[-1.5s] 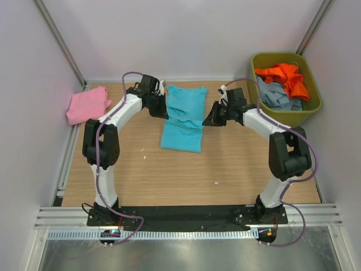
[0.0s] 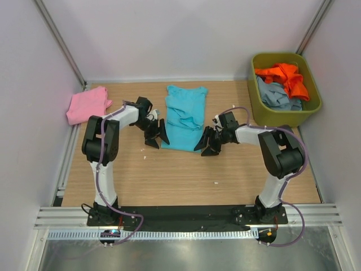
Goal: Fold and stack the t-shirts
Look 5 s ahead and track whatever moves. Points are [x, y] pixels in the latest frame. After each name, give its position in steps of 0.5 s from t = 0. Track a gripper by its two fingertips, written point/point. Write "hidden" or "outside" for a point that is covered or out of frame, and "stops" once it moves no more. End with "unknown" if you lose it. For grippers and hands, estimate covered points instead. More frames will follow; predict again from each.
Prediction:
turquoise t-shirt: [184, 118] [185, 118] [186, 117] [187, 120] [188, 124] [188, 118] [188, 116] [188, 116] [188, 115] [180, 113] [155, 111]
robot's left gripper: [160, 148]/[169, 143] [165, 146]/[168, 145] [169, 144]/[169, 144] [171, 141]/[171, 141] [171, 143]/[171, 143] [165, 99]/[176, 97] [156, 104]/[169, 101] [158, 117]/[166, 109] [172, 115]/[179, 108] [180, 116]/[181, 115] [149, 110]/[150, 110]
robot's right gripper: [195, 150]/[201, 155] [197, 150]/[199, 151] [207, 139]/[207, 139] [212, 142]/[212, 142] [210, 143]/[210, 143] [202, 100]/[209, 103] [205, 111]/[216, 115] [191, 114]/[200, 117] [189, 116]/[199, 119] [190, 116]/[199, 118] [203, 99]/[214, 98]

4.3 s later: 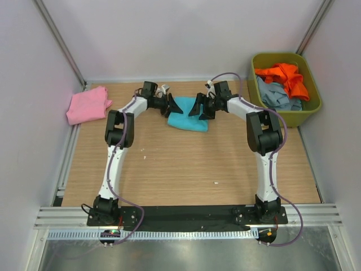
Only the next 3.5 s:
turquoise t-shirt: [188, 114] [163, 112] [137, 110] [123, 104] [110, 99] [100, 97] [92, 98] [86, 102]
robot's left gripper: [181, 116]/[184, 113] [163, 112]/[164, 112] [127, 110]/[129, 110] [113, 100]/[114, 100] [101, 93]/[102, 93] [90, 91]/[91, 91] [81, 94]/[83, 94] [70, 74]/[87, 79]
robot's right gripper: [189, 116]/[199, 119] [198, 105]/[208, 106] [205, 105]/[217, 104] [209, 107]/[221, 107] [212, 105]/[223, 106] [212, 109]/[223, 110] [212, 109]/[223, 111] [212, 113]/[224, 115]

